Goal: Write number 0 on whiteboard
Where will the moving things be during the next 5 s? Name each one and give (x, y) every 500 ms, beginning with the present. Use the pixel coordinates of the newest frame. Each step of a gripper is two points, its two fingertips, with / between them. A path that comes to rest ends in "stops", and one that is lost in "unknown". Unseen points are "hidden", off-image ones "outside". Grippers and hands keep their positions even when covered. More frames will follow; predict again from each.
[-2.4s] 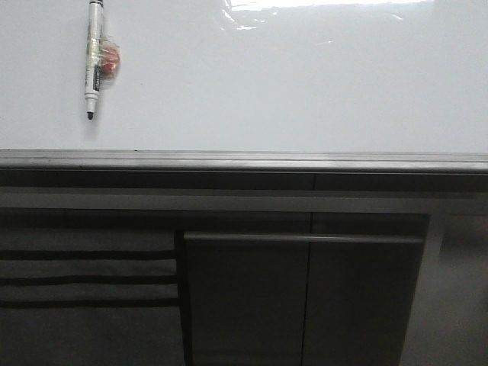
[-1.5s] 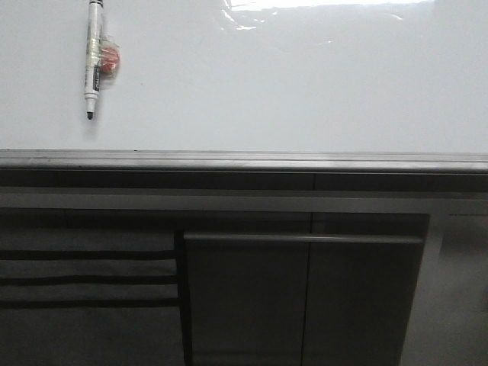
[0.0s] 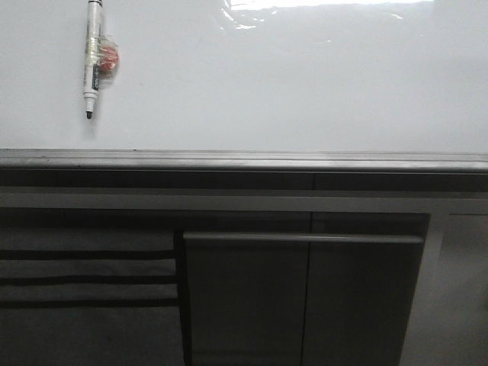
white marker with taped red magnet: (96, 57) (96, 57) (96, 57) (96, 57) (94, 57) (105, 42) (169, 78) (211, 111) (212, 112) (213, 111) (232, 99)
left gripper: outside outside (77, 70)/(17, 76) (105, 84)/(56, 88) (102, 90)/(75, 88) (104, 80)/(86, 72) (138, 131)/(125, 112) (163, 175)/(152, 147) (165, 177)/(152, 149) (167, 176)/(154, 147) (143, 133)/(130, 107)
right gripper: outside outside outside outside outside outside (419, 88)/(412, 65) (334, 91)/(339, 65) (263, 125)/(275, 89) (249, 131)/(260, 100) (266, 116)/(275, 88)

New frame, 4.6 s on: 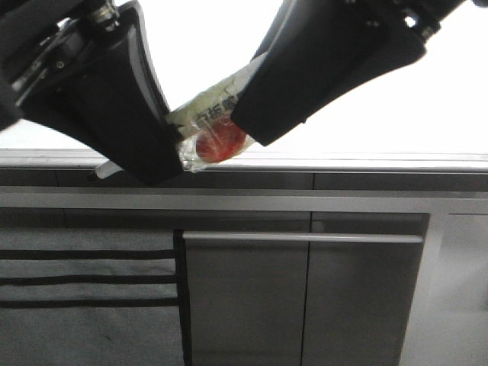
white marker with taped red magnet: (213, 111) (237, 96) (260, 82) (285, 68) (318, 60) (350, 52) (352, 54) (307, 72) (300, 48) (294, 24) (259, 2)
left gripper: (167, 175)/(155, 146) (137, 122)/(124, 97) (107, 69)/(93, 47) (82, 27)/(69, 8) outside outside outside outside outside outside (59, 34)/(34, 19)
right gripper: (248, 130)/(259, 101) (271, 112)/(279, 85) (294, 94)/(298, 70) (318, 78)/(320, 56) (347, 67)/(349, 48) (375, 56)/(379, 41) (371, 56)/(377, 48) (317, 72)/(329, 75) (322, 47)/(332, 46) (328, 21)/(334, 17) (316, 0)/(308, 0)

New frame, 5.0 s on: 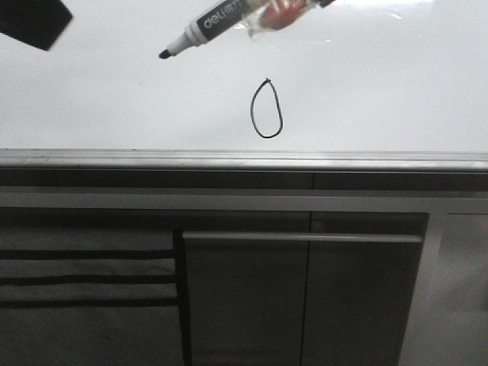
white marker with taped red magnet: (259, 2) (213, 11) (219, 15) (162, 8) (86, 11) (105, 30) (122, 40) stops
left gripper: (59, 34)/(34, 19) (184, 110)/(169, 63) (178, 95)/(168, 65) (141, 61)/(125, 41) (106, 31)/(78, 33) (134, 62)/(100, 72) (143, 75)/(104, 77) (58, 51)/(17, 45) outside outside outside
right gripper: (316, 0)/(308, 0) (268, 13)/(263, 0) (274, 18)/(267, 0) (290, 27)/(278, 0) outside outside outside outside outside outside outside

